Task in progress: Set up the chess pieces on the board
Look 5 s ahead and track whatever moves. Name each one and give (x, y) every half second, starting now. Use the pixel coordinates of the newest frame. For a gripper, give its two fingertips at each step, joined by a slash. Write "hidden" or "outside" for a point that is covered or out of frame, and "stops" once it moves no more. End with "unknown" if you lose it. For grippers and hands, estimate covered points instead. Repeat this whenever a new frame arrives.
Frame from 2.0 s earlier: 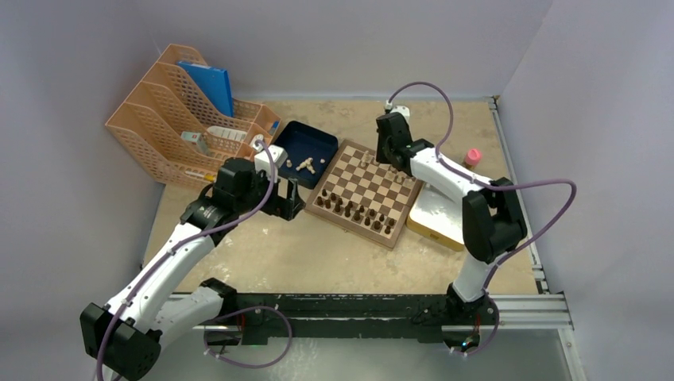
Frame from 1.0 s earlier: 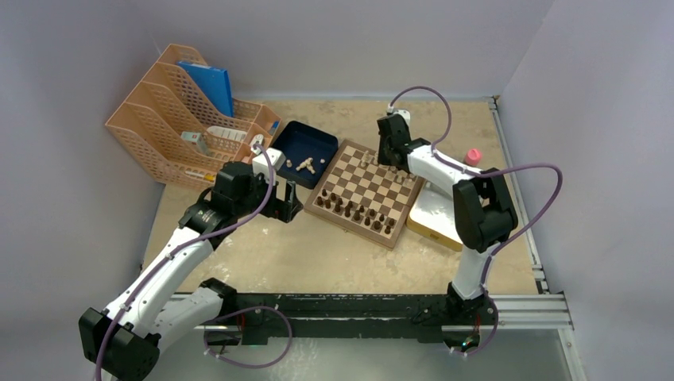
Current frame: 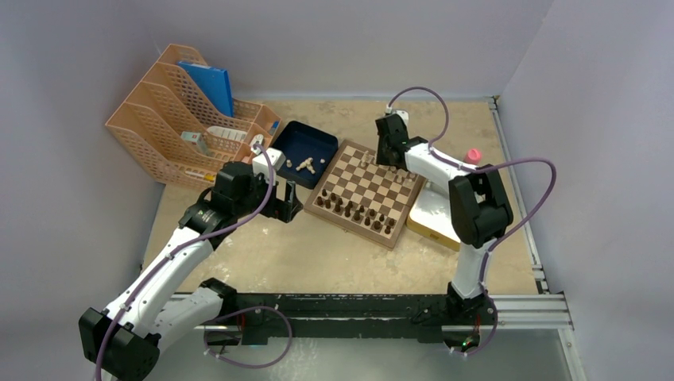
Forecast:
robot's left gripper: (276, 193)/(302, 205) (275, 193)/(301, 205) (273, 188)/(300, 195) (296, 156)/(312, 159) (300, 160)/(310, 161) (304, 159)/(310, 160) (306, 162)/(311, 163) (305, 158)/(307, 159) (316, 148)/(319, 149) (347, 166)/(350, 167) (359, 182)/(362, 183)
robot's right gripper: (383, 159)/(389, 159) (382, 154)/(390, 154) (385, 140)/(394, 142) (372, 138)/(381, 138) (370, 134)/(379, 134) (369, 136)/(377, 136) (370, 135)/(378, 135) (372, 133)/(380, 133) (376, 131)/(384, 131) (384, 135)/(392, 136) (390, 135)/(398, 136)

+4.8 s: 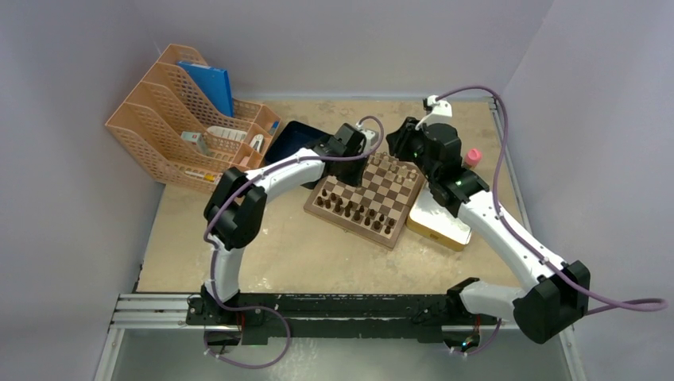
robot's left gripper: (358, 183)/(360, 184) (361, 180)/(364, 182) (353, 175)/(369, 182) (307, 143)/(327, 144) (284, 159)/(304, 164) (275, 183)/(297, 190) stops
robot's right gripper: (388, 135)/(397, 136) (390, 135)/(398, 135) (388, 141)/(396, 142) (371, 157)/(379, 157) (359, 176)/(366, 175) (358, 180)/(364, 180) (362, 180)/(365, 179) (369, 174)/(372, 174) (372, 171)/(375, 171) stops

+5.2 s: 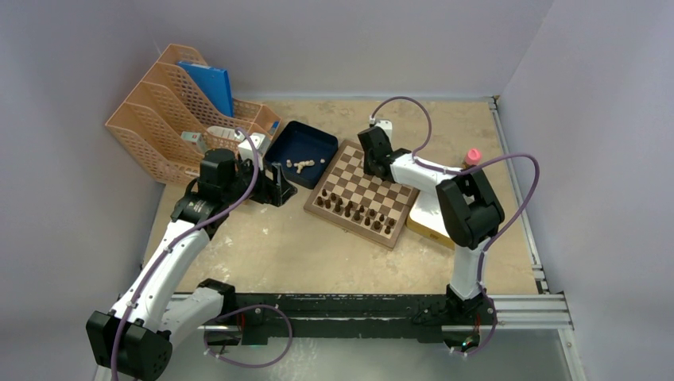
robot's left gripper: (275, 181)/(296, 189) (275, 181)/(296, 189) (275, 181)/(296, 188) (275, 181)/(296, 188) (275, 182)/(296, 188) (289, 155)/(306, 158) (301, 156)/(314, 157) (300, 150)/(312, 152) (308, 152)/(320, 154) (311, 157)/(323, 159) (300, 164)/(309, 166)
robot's right gripper: (372, 167)/(376, 167) (372, 168)/(377, 168) (371, 168)/(375, 168) (370, 168)/(375, 168) (371, 163)/(378, 163) (373, 156)/(380, 156) stops

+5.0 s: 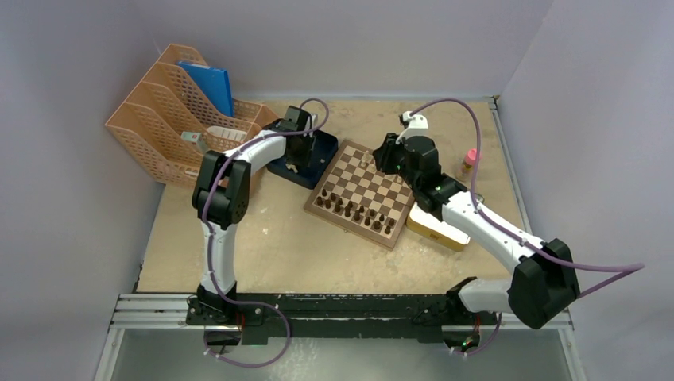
tall light chess piece: (296, 163) (295, 162) (295, 162) (295, 162) (295, 162) (295, 162) (296, 162) (301, 162) (302, 162) (307, 148) (316, 147)
small light chess pawn: (294, 168) (295, 168) (295, 167) (295, 167) (295, 167) (295, 167) (298, 167) (304, 166) (305, 167) (306, 153) (316, 153)
robot's left gripper: (299, 164)/(308, 165) (298, 161)/(306, 163) (300, 163)/(304, 164) (304, 159)/(305, 160) (300, 143)/(303, 144) (292, 152)/(304, 153) (296, 160)/(304, 161) (299, 158)/(305, 159) (303, 157)/(307, 158) (308, 134)/(312, 135) (318, 141)/(322, 141)
robot's right gripper: (375, 151)/(382, 151) (373, 150)/(381, 150) (374, 149)/(382, 148) (375, 148)/(384, 147) (376, 151)/(384, 150) (374, 152)/(382, 152) (373, 152)/(380, 151) (373, 152)/(381, 151) (373, 152)/(381, 151) (366, 155)/(374, 154) (351, 143)/(358, 141)

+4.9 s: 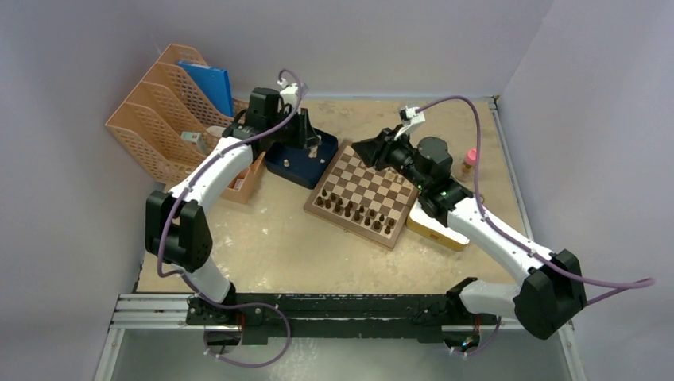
tall light chess piece: (314, 147) (328, 141) (333, 133) (331, 127) (330, 125) (330, 124) (330, 125) (330, 126) (321, 135) (302, 153) (307, 159)
small light chess pawn: (314, 154) (331, 147) (334, 142) (333, 137) (333, 134) (333, 133) (335, 133) (336, 135) (340, 139) hidden hidden
robot's left gripper: (317, 141)/(320, 141) (330, 134)/(333, 133) (335, 125)/(336, 124) (334, 120)/(334, 118) (331, 116)/(331, 115) (331, 115)/(331, 114) (331, 117)/(331, 116) (331, 119)/(331, 117) (322, 124)/(324, 123) (302, 144)/(306, 146) (302, 158)/(306, 159)
robot's right gripper: (353, 144)/(360, 142) (345, 151)/(352, 148) (347, 141)/(347, 138) (345, 140)/(340, 140) (342, 138)/(335, 138) (339, 137)/(332, 137) (337, 137)/(333, 137) (337, 140)/(337, 140) (345, 146)/(345, 147) (379, 166)/(379, 166) (363, 162)/(369, 161)

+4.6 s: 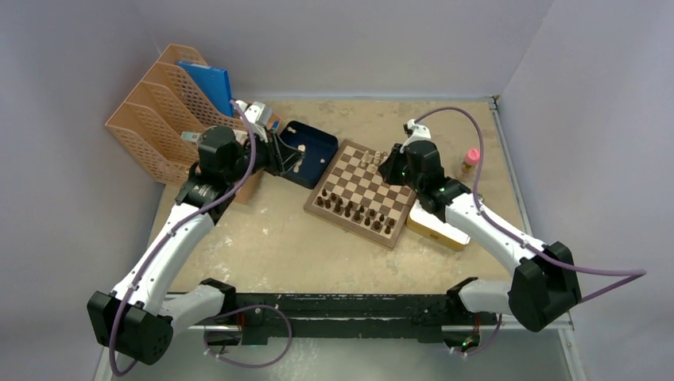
tall light chess piece: (299, 158) (310, 160) (316, 160) (313, 159) (312, 158) (312, 157) (304, 153) (291, 153) (286, 163) (289, 172) (289, 174)
robot's left gripper: (300, 151)/(304, 152) (307, 157)/(310, 158) (317, 154)/(319, 151) (313, 153)/(314, 150) (312, 155)/(312, 151) (312, 155)/(313, 151) (308, 153)/(309, 150) (287, 150)/(290, 148) (286, 162)/(290, 164) (288, 175)/(291, 177) (288, 175)/(291, 177)
robot's right gripper: (379, 167)/(380, 167) (355, 165)/(361, 162) (348, 171)/(356, 159) (316, 176)/(322, 163) (311, 174)/(316, 164) (309, 170)/(312, 165) (313, 168)/(314, 166) (335, 163)/(336, 162) (369, 174)/(371, 173) (376, 173)/(377, 173) (380, 166)/(381, 166)

